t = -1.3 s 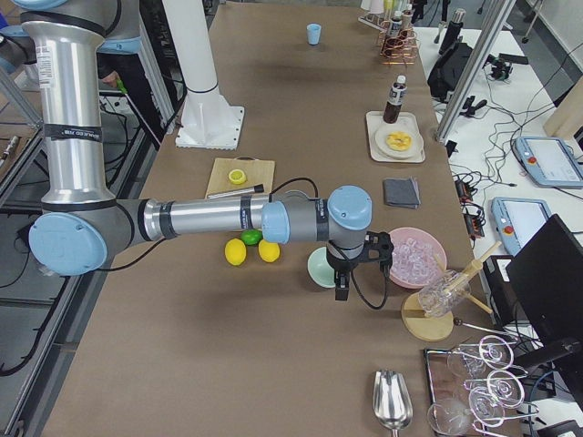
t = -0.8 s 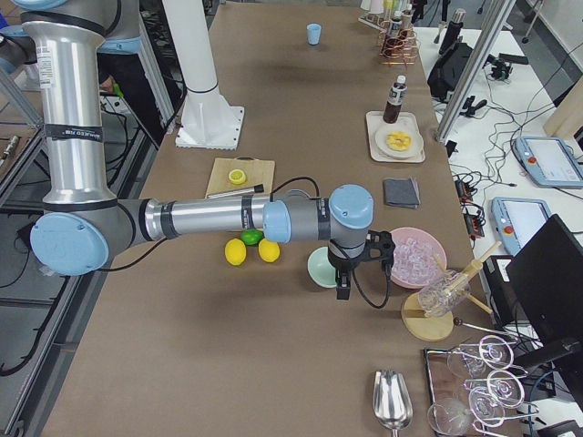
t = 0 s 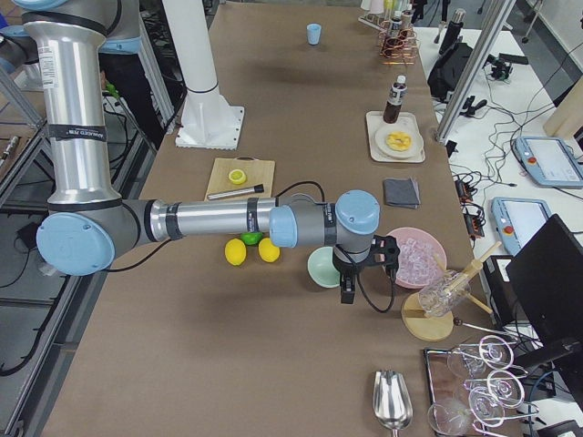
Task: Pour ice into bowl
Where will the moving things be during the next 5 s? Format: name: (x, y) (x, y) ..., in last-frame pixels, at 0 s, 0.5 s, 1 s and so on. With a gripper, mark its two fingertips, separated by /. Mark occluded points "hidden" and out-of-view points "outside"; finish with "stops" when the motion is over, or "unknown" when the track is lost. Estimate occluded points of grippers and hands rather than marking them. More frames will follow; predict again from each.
light green bowl: (328, 268) (328, 268) (328, 268) (328, 268) (328, 268) (328, 267) (330, 265) (331, 262) (336, 246) (344, 215) (356, 175)
robot's left gripper: outside outside outside outside outside (323, 1)/(336, 6) (323, 4)/(337, 9) (321, 14)/(336, 20) (314, 21)/(329, 27) (308, 28)/(323, 32) (306, 35)/(321, 38)
robot's right gripper: (345, 266)/(345, 297) (348, 268)/(348, 299) (350, 266)/(350, 295) (345, 265)/(348, 293) (342, 268)/(346, 294) (339, 270)/(343, 294) (337, 278)/(339, 292) (338, 282)/(338, 283) (342, 267)/(342, 268) (349, 230)/(350, 231) (362, 187)/(362, 188)

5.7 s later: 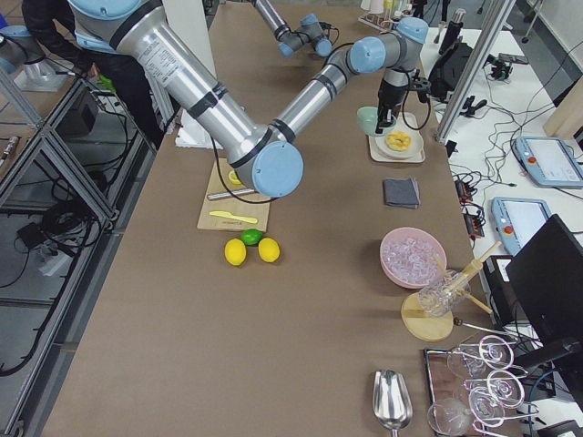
light green bowl: (375, 121) (366, 99) (357, 78) (342, 77) (326, 80) (316, 87) (310, 91) stops
robot's left gripper: (308, 37)/(322, 40) (306, 34)/(320, 37) (303, 32)/(317, 35) (302, 31)/(316, 34) (306, 33)/(317, 36) (312, 34)/(323, 38) (318, 34)/(328, 37) (322, 34)/(333, 37) (325, 35)/(337, 38) (329, 40)/(341, 42) (324, 48)/(336, 51)
robot's right gripper: (378, 133)/(378, 133) (373, 102)/(373, 103) (358, 83)/(358, 84) (339, 82)/(339, 82) (327, 89)/(327, 90) (316, 96)/(316, 97) (308, 101)/(308, 102) (307, 100)/(307, 102) (320, 87)/(319, 97) (361, 80)/(363, 92) (389, 125)/(395, 139)

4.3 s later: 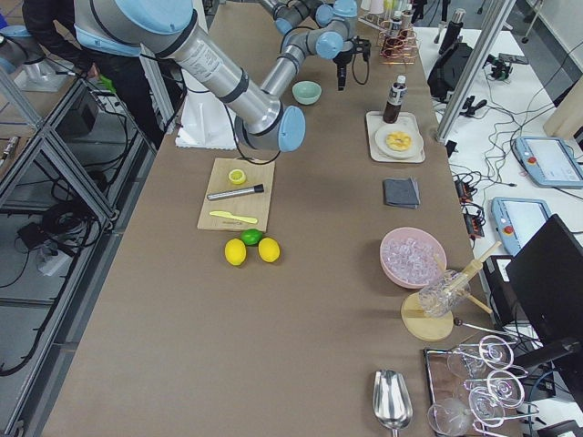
light blue cup: hidden hidden hidden (319, 75) (316, 80) (314, 83) (312, 85) (310, 87) (312, 85) (314, 83) (316, 81)
robot's left gripper: (328, 37)/(340, 39) (327, 43)/(338, 46) (319, 59)/(331, 62) (314, 79)/(327, 80) (310, 85)/(323, 86) (309, 90)/(322, 89) (308, 91)/(322, 88) (305, 96)/(317, 92) (304, 97)/(316, 91) (309, 93)/(321, 85) (314, 90)/(325, 82)
robot's right gripper: (340, 79)/(340, 90) (380, 99)/(385, 113) (392, 156)/(400, 173) (386, 215)/(392, 242) (353, 277)/(358, 308) (327, 300)/(330, 332) (326, 302)/(327, 335) (331, 292)/(333, 324) stops

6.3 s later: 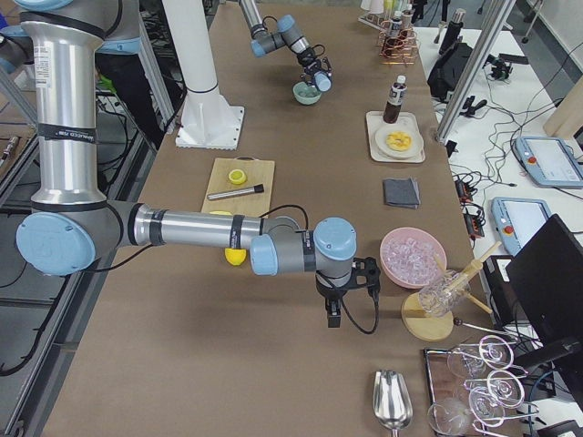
light blue cup: (322, 81) (325, 60) (329, 39) (329, 21) (324, 15) hidden hidden hidden hidden hidden hidden
robot's left gripper: (320, 90)/(331, 82) (335, 66)/(347, 59) (334, 41)/(346, 36) (324, 26)/(337, 24) (316, 15)/(327, 16) (309, 18)/(320, 22) (308, 30)/(318, 33) (308, 33)/(318, 36) (308, 33)/(322, 38) (308, 32)/(322, 37) (302, 33)/(316, 38)
robot's right gripper: (330, 289)/(333, 321) (330, 288)/(333, 320) (331, 285)/(334, 316) (332, 282)/(335, 314) (336, 275)/(338, 306) (337, 273)/(340, 304) (344, 257)/(346, 287) (361, 185)/(359, 208) (350, 129)/(349, 147) (332, 97)/(330, 112) (323, 85)/(322, 98)

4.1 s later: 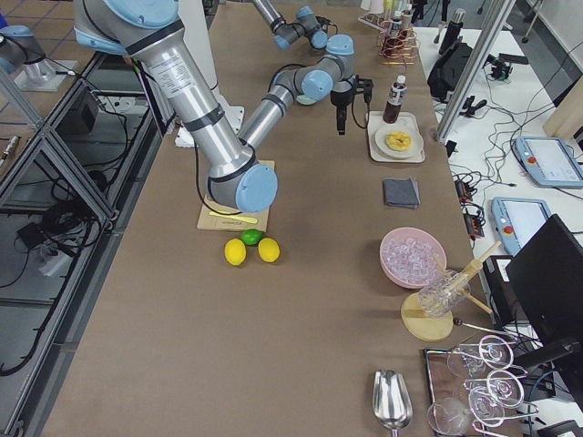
light green bowl: (307, 93) (307, 93) (307, 93) (307, 93) (307, 93) (311, 91) (316, 89) (322, 89) (335, 108) (339, 147) (339, 192)
clear ice cubes: hidden hidden (306, 95) (306, 95) (306, 95) (309, 93) (313, 91) (318, 91) (330, 110) (333, 149) (333, 194)
robot's left gripper: (308, 34)/(322, 38) (307, 32)/(321, 37) (300, 32)/(314, 37) (304, 23)/(319, 30) (324, 3)/(338, 13) outside outside outside outside outside outside
robot's right gripper: (343, 117)/(342, 134) (329, 92)/(328, 107) (321, 85)/(321, 98) (314, 91)/(314, 103) (306, 93)/(307, 105) (307, 97)/(307, 99) (309, 100)/(309, 100) (323, 98)/(323, 98) (340, 117)/(340, 118) (356, 157)/(357, 157) (356, 207)/(357, 208)

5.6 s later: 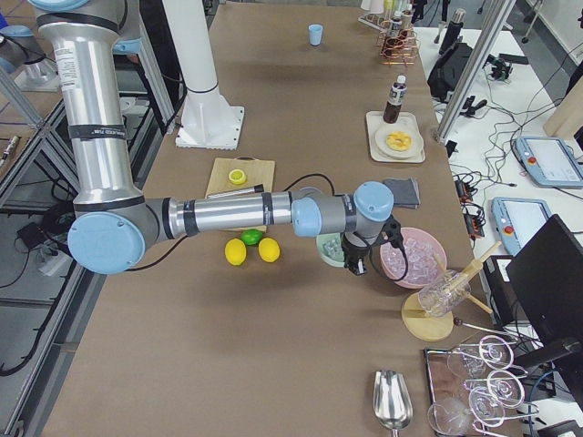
light green bowl: (339, 247) (332, 265) (326, 284) (321, 298) (318, 301) (316, 305) stops
clear ice cubes: (333, 248) hidden hidden hidden hidden (313, 305) stops
robot's right gripper: (347, 265)/(347, 266) (338, 296)/(339, 297) (332, 305)/(333, 307) (326, 318)/(326, 319) (322, 328)/(322, 329) (327, 312)/(332, 327) (345, 279)/(353, 310) (353, 252)/(358, 282) (357, 246)/(357, 277) (351, 261)/(349, 292) (351, 261)/(349, 292)

